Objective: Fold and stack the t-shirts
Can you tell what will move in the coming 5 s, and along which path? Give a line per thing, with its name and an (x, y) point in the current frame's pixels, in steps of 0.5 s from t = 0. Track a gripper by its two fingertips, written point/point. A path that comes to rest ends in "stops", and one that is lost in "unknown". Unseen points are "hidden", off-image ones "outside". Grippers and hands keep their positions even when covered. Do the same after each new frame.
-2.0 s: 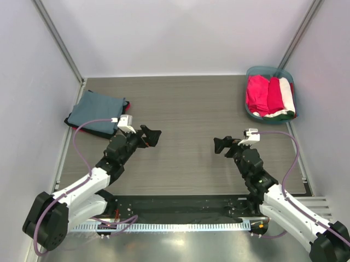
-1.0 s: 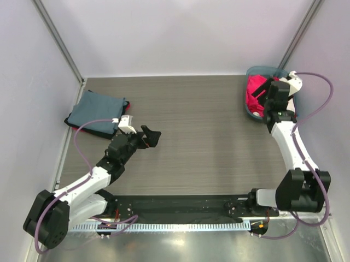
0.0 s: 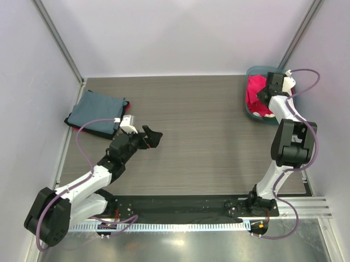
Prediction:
red t-shirt: (257, 94) (259, 78) (185, 113) (173, 137) (171, 142) (171, 142) (178, 140) (180, 139) (182, 139) (185, 138) (184, 135)
robot's left gripper: (146, 133)/(161, 133) (150, 133)/(164, 133) (148, 130)/(162, 131) (143, 132)/(158, 130) (137, 133)/(152, 129) (138, 133)/(153, 129) (152, 137)/(165, 136) (169, 138)/(178, 140) (171, 144)/(176, 146) (163, 138)/(163, 138) (145, 136)/(146, 136)
robot's right gripper: (262, 97)/(262, 98) (261, 44)/(261, 44) (222, 63)/(236, 67) (195, 139)/(201, 139) (172, 148)/(179, 146) (169, 141)/(169, 141) (201, 115)/(201, 116) (209, 119)/(210, 119) (213, 126)/(214, 126) (224, 124)/(225, 124) (217, 121)/(223, 124)

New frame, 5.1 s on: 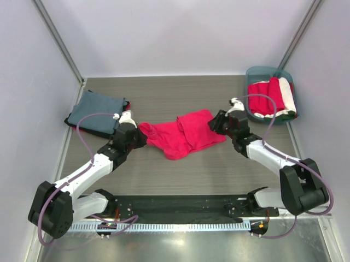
red t-shirt: (183, 134) (183, 134) (184, 133) (182, 135) (180, 140) stops
robot's left gripper: (145, 137)/(146, 136) (145, 137)/(146, 137) (144, 137)/(144, 137) (132, 139)/(132, 139) (128, 140)/(138, 136) (153, 149)/(166, 148) (175, 155)/(186, 155) (180, 158)/(188, 157) (185, 155)/(185, 155) (176, 148)/(177, 148) (171, 156)/(180, 155)
robot's right gripper: (209, 123)/(214, 124) (189, 138)/(195, 137) (196, 144)/(196, 144) (213, 138)/(213, 138) (204, 142)/(205, 142) (194, 132)/(202, 131) (194, 136)/(200, 135) (197, 138)/(197, 138) (203, 135)/(203, 135) (217, 133)/(217, 133) (213, 134)/(214, 134)

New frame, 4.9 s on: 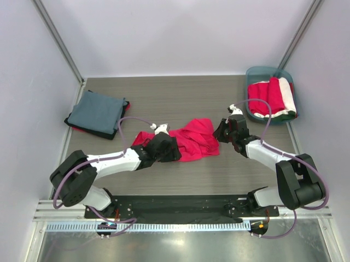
red t-shirt: (180, 142) (180, 142) (177, 143) (164, 146) (158, 148) (157, 148) (157, 149) (157, 149) (164, 142) (163, 136) (165, 125)
robot's left gripper: (170, 156)/(181, 155) (176, 157)/(177, 157) (158, 141)/(158, 141) (135, 126)/(135, 126) (136, 132)/(136, 132) (136, 134)/(136, 134) (136, 135)/(136, 135) (137, 135)/(138, 134) (135, 116)/(135, 116) (120, 100)/(120, 100) (109, 91)/(109, 91)
robot's right gripper: (214, 134)/(215, 134) (208, 133)/(215, 134) (194, 132)/(205, 132) (189, 136)/(200, 134) (176, 137)/(183, 135) (162, 143)/(168, 140) (165, 141)/(168, 140) (177, 125)/(177, 125) (211, 104)/(211, 104) (229, 103)/(229, 103) (243, 99)/(243, 100)

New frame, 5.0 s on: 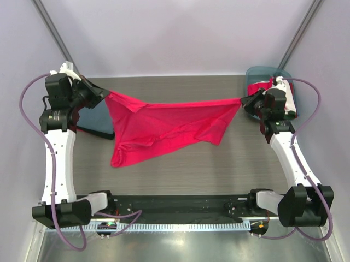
red t-shirt: (165, 125) (165, 122) (167, 114) (171, 106) (168, 119) (161, 156) (172, 145) (183, 133) (183, 128) (181, 125) (179, 121)
robot's left gripper: (109, 91)/(109, 91) (107, 88)/(108, 88) (103, 73)/(103, 73) (98, 56)/(98, 56) (70, 76)/(70, 76) (69, 53)/(69, 53) (132, 79)/(132, 79) (150, 67)/(150, 67) (135, 60)/(138, 56) (130, 74)/(140, 62) (108, 95)/(110, 82)
robot's right gripper: (242, 100)/(242, 100) (245, 99)/(245, 99) (250, 98)/(250, 98) (256, 80)/(256, 81) (284, 87)/(284, 87) (297, 89)/(297, 89) (252, 113)/(252, 113) (243, 99)/(243, 99) (229, 78)/(231, 80) (227, 81)/(238, 91) (239, 109)/(244, 122)

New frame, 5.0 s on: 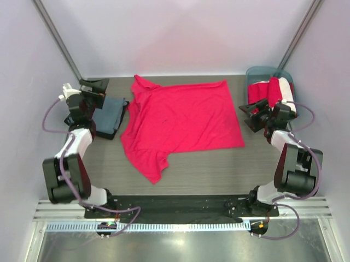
red t-shirt: (179, 121) (179, 121) (179, 121) (179, 121) (179, 121) (179, 121) (179, 121) (179, 121) (180, 121) (180, 118) (180, 114)
robot's left gripper: (106, 93)/(109, 79) (110, 106)/(116, 92) (128, 137)/(139, 125) (135, 155)/(148, 146) (142, 166)/(153, 159) (145, 175)/(156, 170) (145, 180)/(153, 177) (154, 180)/(154, 179) (153, 174)/(153, 174) (142, 146)/(143, 146) (140, 124)/(140, 124)
robot's right gripper: (240, 107)/(245, 120) (242, 117)/(250, 128) (244, 136)/(248, 142) (242, 145)/(245, 150) (244, 145)/(244, 145) (247, 143)/(247, 143) (247, 144)/(247, 144) (247, 144)/(247, 144) (246, 143)/(246, 143) (247, 140)/(247, 140) (246, 130)/(246, 130)

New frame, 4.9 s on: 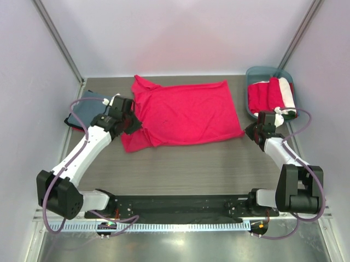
red t-shirt: (180, 115) (180, 111) (180, 110) (180, 109) (179, 109) (179, 108) (179, 108) (179, 108) (179, 108) (184, 113) (193, 117)
robot's left gripper: (140, 126)/(141, 126) (134, 109)/(134, 109) (137, 102)/(137, 101) (137, 99)/(137, 99) (137, 98)/(137, 98) (138, 93)/(139, 93) (135, 97)/(144, 90) (131, 113)/(140, 105) (129, 115)/(137, 107) (129, 118)/(137, 111) (129, 140)/(138, 134)
robot's right gripper: (246, 130)/(246, 130) (243, 123)/(243, 123) (243, 115)/(243, 115) (240, 111)/(240, 111) (239, 106)/(239, 106) (236, 104)/(238, 106) (235, 109)/(241, 114) (236, 126)/(241, 133) (236, 122)/(238, 126) (243, 134)/(243, 134) (253, 145)/(253, 145)

